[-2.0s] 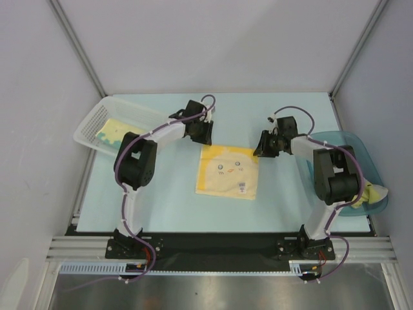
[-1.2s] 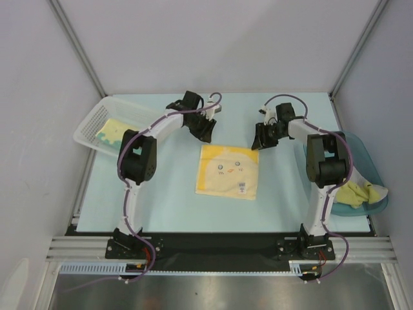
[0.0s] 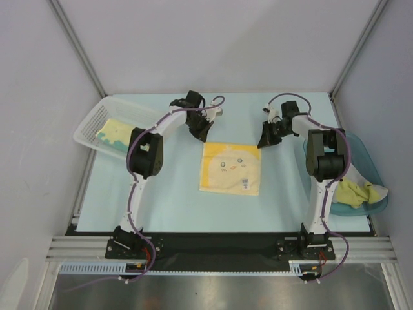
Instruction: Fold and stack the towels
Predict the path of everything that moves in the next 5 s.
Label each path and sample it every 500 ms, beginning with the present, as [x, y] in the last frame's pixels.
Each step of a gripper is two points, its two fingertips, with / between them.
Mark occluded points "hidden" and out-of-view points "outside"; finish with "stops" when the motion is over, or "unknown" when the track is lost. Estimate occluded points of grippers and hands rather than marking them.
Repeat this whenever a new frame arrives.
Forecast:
robot's left gripper: [205, 141]/[205, 141] [203, 130]/[203, 130] [204, 135]/[209, 139] [205, 138]/[209, 143] [206, 138]/[211, 142] [208, 142]/[210, 144] [208, 137]/[208, 137] [204, 141]/[204, 141] [202, 154]/[202, 154] [201, 168]/[201, 168] [199, 171]/[199, 171]
robot's right gripper: [259, 147]/[259, 147] [260, 141]/[260, 141] [260, 143]/[260, 143] [262, 145]/[262, 145] [262, 145]/[262, 145] [262, 144]/[262, 144] [263, 144]/[263, 144] [263, 148]/[263, 148] [261, 164]/[261, 164] [261, 175]/[261, 175] [260, 178]/[260, 178]

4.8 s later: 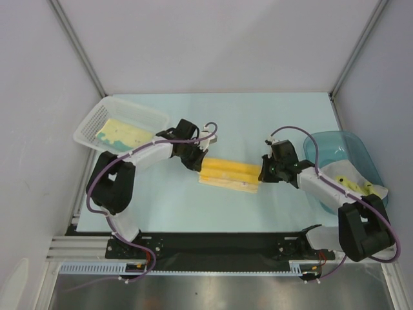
robot's left gripper: [200, 170]/[200, 170] [199, 174]/[200, 175] [196, 160]/[200, 163] [200, 176]/[205, 177] [197, 172]/[201, 173] [193, 166]/[198, 167] [199, 175]/[204, 176] [196, 166]/[204, 166] [198, 174]/[206, 174] [204, 174]/[210, 174] [202, 174]/[202, 174]
robot's right gripper: [260, 178]/[260, 178] [259, 187]/[260, 187] [253, 175]/[256, 176] [252, 188]/[254, 188] [252, 192]/[254, 193] [256, 173]/[258, 174] [259, 175]/[261, 175] [251, 169]/[254, 169] [242, 186]/[244, 186] [241, 185]/[244, 185] [235, 176]/[250, 177]

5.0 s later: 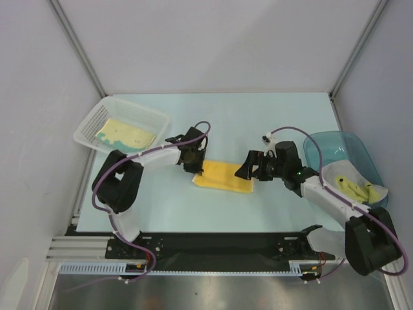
yellow chick towel: [224, 176] [192, 171] [159, 142] [148, 133] [137, 128] [129, 131] [124, 130] stops
grey and lime towel: [354, 185] [354, 185] [354, 185] [354, 185] [354, 185] [354, 185] [353, 185] [350, 184] [347, 183] [337, 138] [266, 153]
robot's left gripper: [200, 174]/[200, 174] [169, 160]/[169, 160] [136, 126]/[136, 126] [120, 119]/[120, 119] [109, 117]/[109, 117] [93, 124]/[106, 128] [118, 108]/[136, 109] [173, 123]/[193, 130] [190, 127]/[207, 132] [179, 128]/[198, 130] [171, 131]/[191, 133]
robot's right gripper: [236, 174]/[250, 175] [239, 170]/[254, 171] [242, 170]/[258, 172] [244, 171]/[260, 175] [245, 172]/[260, 175] [245, 175]/[261, 179] [250, 147]/[269, 152] [331, 155]/[347, 172] [335, 171]/[346, 186] [346, 141]/[346, 141] [267, 127]/[269, 128]

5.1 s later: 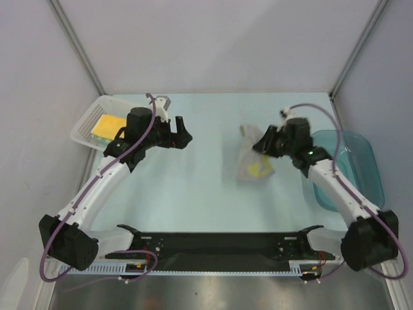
grey and lime towel: [255, 156] [241, 181] [241, 181] [241, 181] [241, 181] [241, 181] [240, 181] [240, 180] [242, 178] [249, 172] [260, 167]
robot's left gripper: [171, 134]/[191, 137] [189, 164]/[203, 168] [223, 193]/[232, 204] [235, 210]/[239, 220] [242, 212]/[244, 216] [231, 191]/[231, 191] [225, 197]/[230, 204] [226, 209]/[232, 219] [236, 211]/[237, 212] [230, 202]/[230, 202] [245, 165]/[245, 165]
robot's right gripper: [254, 146]/[258, 147] [251, 162]/[262, 165] [269, 174]/[279, 179] [278, 165]/[286, 172] [280, 162]/[288, 169] [265, 177]/[274, 183] [267, 181]/[275, 186] [269, 181]/[269, 181] [269, 182]/[269, 182] [273, 171]/[273, 171] [299, 129]/[299, 129]

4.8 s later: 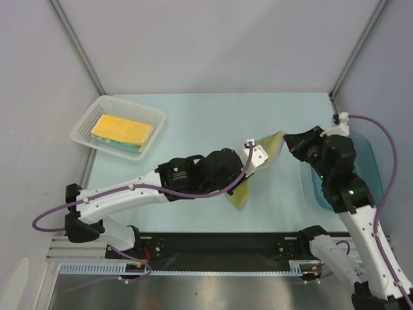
grey and lime towel: [253, 168] [274, 167] [256, 159] [244, 143] [243, 143] [245, 149] [247, 155] [247, 158] stops
robot's left gripper: [243, 175]/[243, 175] [246, 156]/[246, 156] [217, 111]/[217, 111] [207, 104]/[207, 104] [218, 112]/[218, 112] [223, 127]/[223, 127] [229, 145]/[229, 145] [227, 167]/[227, 167] [230, 174]/[230, 174] [235, 171]/[235, 171] [234, 182]/[235, 183]
robot's right gripper: [285, 136]/[285, 136] [323, 124]/[323, 124] [270, 97]/[270, 97] [249, 86]/[249, 86] [262, 95]/[262, 95] [267, 118]/[267, 118] [272, 134]/[272, 134] [273, 158]/[273, 158] [275, 161]/[275, 161] [279, 152]/[279, 152] [280, 165]/[282, 166]

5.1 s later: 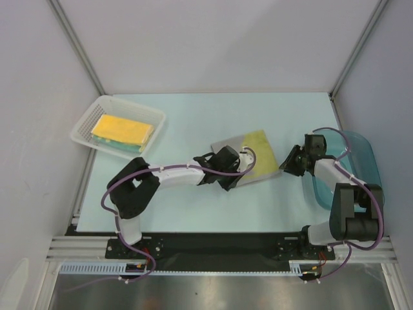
grey and lime towel: [247, 158] [247, 158] [244, 160] [238, 161] [238, 161] [238, 161] [238, 161] [238, 160] [239, 162] stops
robot's left gripper: [233, 183]/[235, 186] [231, 173]/[236, 179] [205, 169]/[211, 171] [205, 167]/[213, 168] [207, 177]/[216, 177] [211, 180]/[214, 180] [212, 179]/[212, 179] [210, 178]/[210, 178] [209, 178]/[209, 178] [208, 179]/[208, 179] [212, 180]/[212, 180]
robot's right gripper: [281, 167]/[284, 169] [281, 161]/[286, 163] [270, 172]/[274, 174] [265, 180]/[270, 182] [266, 180]/[268, 181] [267, 180]/[267, 180] [267, 181]/[267, 181] [267, 175]/[267, 175] [265, 187]/[265, 187] [268, 185]/[268, 185] [272, 185]/[272, 185]

